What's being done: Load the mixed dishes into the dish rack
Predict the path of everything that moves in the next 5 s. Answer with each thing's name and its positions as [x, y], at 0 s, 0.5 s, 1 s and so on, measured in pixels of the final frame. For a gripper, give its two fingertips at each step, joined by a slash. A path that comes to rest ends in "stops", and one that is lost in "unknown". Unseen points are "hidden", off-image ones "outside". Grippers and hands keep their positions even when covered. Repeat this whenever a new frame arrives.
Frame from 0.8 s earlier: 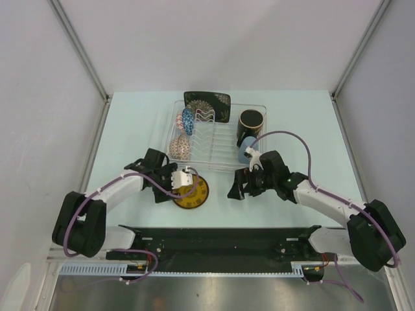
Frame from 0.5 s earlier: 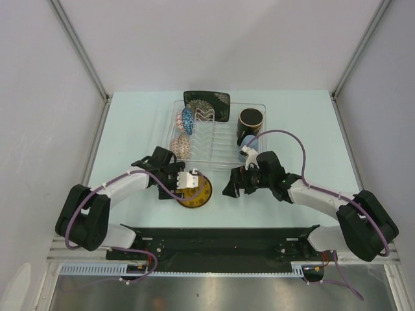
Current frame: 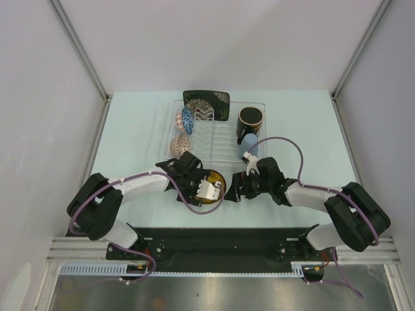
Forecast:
yellow patterned round plate: [208, 187] [209, 186] [209, 186] [209, 186] [211, 186] [218, 189] [225, 191] [228, 193] [229, 188] [226, 141] hidden
black mug: [249, 122] [249, 122] [249, 120] [248, 117] [246, 113] stops
light blue cup: [248, 147] [248, 147] [248, 145] [248, 141] [249, 137] [249, 137] [249, 137] [250, 136] [250, 136] hidden [250, 136]
robot's left gripper: [198, 179]/[192, 199] [190, 179]/[188, 199] [183, 185]/[184, 203] [188, 177]/[189, 195] [190, 178]/[191, 196] [199, 182]/[199, 200] [205, 183]/[204, 201] [212, 183]/[212, 201] [200, 164]/[205, 182] [151, 111]/[165, 121] [151, 138]/[161, 139]
robot's right gripper: [225, 197]/[238, 193] [225, 197]/[239, 193] [226, 197]/[240, 192] [228, 176]/[242, 175] [225, 182]/[237, 180] [224, 192]/[235, 190] [224, 191]/[234, 189] [231, 191]/[234, 190] [235, 191]/[235, 191] [231, 140]/[233, 139] [206, 123]/[206, 121]

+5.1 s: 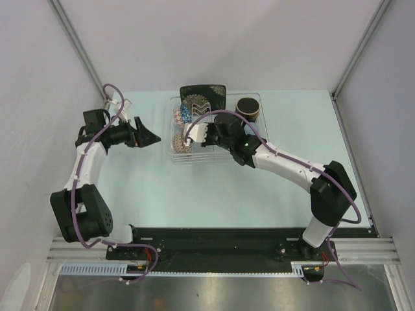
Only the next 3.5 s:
robot's left gripper: [149, 138]/[160, 138] [148, 138]/[159, 138] [149, 139]/[159, 139] [150, 142]/[160, 142] [151, 142]/[160, 143] [151, 143]/[160, 143] [151, 143]/[160, 143] [157, 139]/[170, 143]
robot's right gripper: [208, 127]/[208, 125] [209, 126]/[209, 125] [210, 132]/[210, 130] [206, 135]/[206, 133] [205, 134]/[205, 131] [206, 138]/[208, 126] [221, 118]/[237, 99] [243, 133]/[264, 127]

